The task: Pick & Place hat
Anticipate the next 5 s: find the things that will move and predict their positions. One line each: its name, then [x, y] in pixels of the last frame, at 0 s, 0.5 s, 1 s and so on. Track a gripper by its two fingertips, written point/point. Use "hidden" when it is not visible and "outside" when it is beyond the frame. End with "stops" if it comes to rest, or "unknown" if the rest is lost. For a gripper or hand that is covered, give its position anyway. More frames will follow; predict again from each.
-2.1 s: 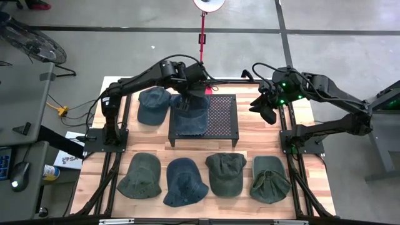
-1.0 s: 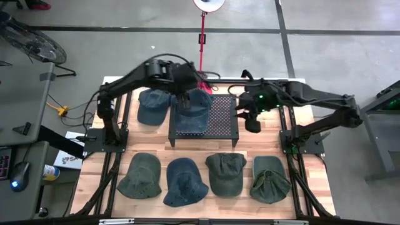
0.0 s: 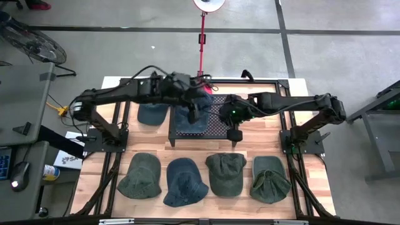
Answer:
robot's left gripper: [206, 97]/[208, 106] [178, 97]/[182, 104] [170, 97]/[174, 104] [167, 93]/[172, 98] stops
robot's right gripper: [222, 122]/[222, 122] [215, 123]/[215, 123] [209, 118]/[209, 118] [207, 117]/[207, 117] [203, 119]/[203, 119] [202, 118]/[202, 118] [203, 117]/[203, 117] [208, 113]/[208, 113] [206, 111]/[206, 111] [204, 110]/[204, 110] [222, 109]/[222, 109]

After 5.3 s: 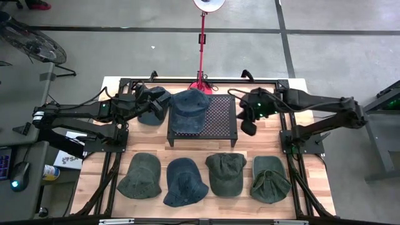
robot's left gripper: [166, 91]/[171, 96] [167, 92]/[172, 97] [169, 96]/[173, 102] [172, 105]/[174, 113] [172, 106]/[174, 113] [172, 108]/[174, 115] [172, 110]/[174, 118] stops
robot's right gripper: [237, 118]/[237, 118] [250, 128]/[250, 127] [252, 135]/[256, 131] [254, 148]/[260, 143] [258, 166]/[265, 162] [251, 185]/[260, 184] [245, 190]/[253, 190] [247, 191]/[256, 192] [250, 187]/[258, 187] [247, 185]/[255, 185] [248, 184]/[253, 184]

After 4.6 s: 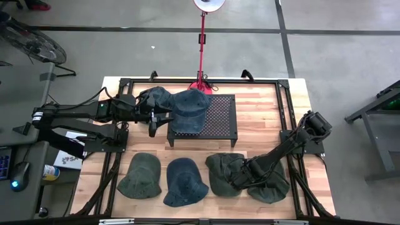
green baseball cap: [269, 180] [268, 180] [269, 180] [264, 175] [262, 175] [256, 166] [253, 135] [255, 111] [258, 105] [257, 107] [252, 109]
robot's left gripper: [172, 111]/[174, 119] [172, 111]/[174, 119] [173, 110]/[174, 118] [176, 110]/[176, 118] [185, 112]/[184, 120] [189, 119]/[187, 128] [199, 123]/[197, 133] [222, 121]/[223, 133] [229, 114]/[233, 125] [229, 112]/[234, 123] [228, 110]/[233, 120]
robot's right gripper: [247, 185]/[255, 185] [249, 183]/[253, 183] [253, 185]/[254, 185] [255, 177]/[255, 177] [264, 176]/[264, 176] [262, 169]/[262, 169] [258, 139]/[258, 139] [263, 110]/[263, 110] [265, 106]/[265, 106] [265, 107]/[265, 107] [260, 111]/[260, 111]

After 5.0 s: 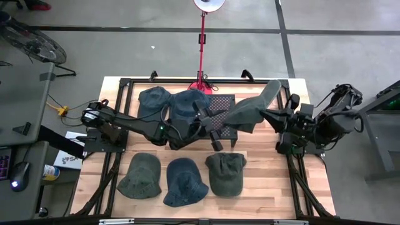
green baseball cap: [252, 109] [252, 109] [247, 115] [240, 125] [228, 146] [216, 168] [206, 184] [205, 182] [205, 180] [212, 178] [219, 175]
robot's left gripper: [228, 110]/[233, 120] [231, 116]/[231, 117] [229, 113]/[229, 114] [221, 105]/[222, 106] [227, 122]/[227, 123] [227, 154]/[226, 155] [216, 172]/[215, 173] [212, 176]/[211, 177] [218, 172]/[217, 173] [226, 167]/[225, 168] [229, 161]/[228, 162]
robot's right gripper: [260, 111]/[260, 111] [261, 110]/[261, 110] [260, 115]/[260, 112] [259, 140]/[257, 131] [263, 162]/[258, 154] [261, 156]/[257, 147] [243, 161]/[241, 152] [233, 171]/[226, 157] [227, 176]/[219, 160] [228, 172]/[222, 157] [238, 175]/[230, 160]

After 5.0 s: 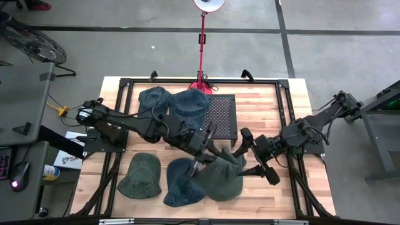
green baseball cap: [219, 175] [221, 165] [222, 169] [225, 171] [225, 169] [225, 164] [228, 151] [230, 137] [223, 123] [218, 112] [218, 112]
robot's left gripper: [229, 161]/[228, 162] [230, 158]/[230, 159] [234, 151]/[233, 152] [234, 149]/[234, 150] [234, 148]/[234, 151] [235, 145]/[234, 152] [225, 132]/[224, 145] [196, 104]/[199, 117] [174, 83]/[181, 93] [168, 72]/[174, 82] [166, 71]/[172, 80]
robot's right gripper: [238, 175]/[230, 160] [236, 172]/[229, 156] [231, 170]/[226, 155] [229, 165]/[227, 158] [228, 161]/[228, 161] [228, 160]/[228, 160] [234, 160]/[234, 160] [237, 124]/[237, 124] [230, 104]/[230, 104] [221, 104]/[222, 104] [221, 104]/[221, 104]

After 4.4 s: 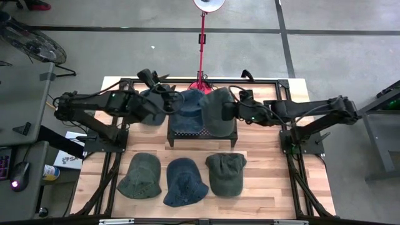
robot's left gripper: [169, 74]/[175, 83] [166, 71]/[172, 80] [168, 73]/[174, 82] [168, 73]/[174, 82] [168, 72]/[173, 82] [167, 72]/[173, 82] [167, 72]/[173, 81] [166, 72]/[172, 81] [154, 74]/[162, 81] [148, 75]/[155, 80] [146, 79]/[152, 80]
robot's right gripper: [222, 104]/[223, 104] [220, 103]/[220, 103] [223, 104]/[223, 104] [223, 105]/[223, 105] [218, 104]/[220, 104] [217, 103]/[223, 103] [221, 102]/[227, 101] [228, 105]/[233, 102] [244, 110]/[247, 105] [248, 114]/[250, 109] [248, 111]/[251, 106]

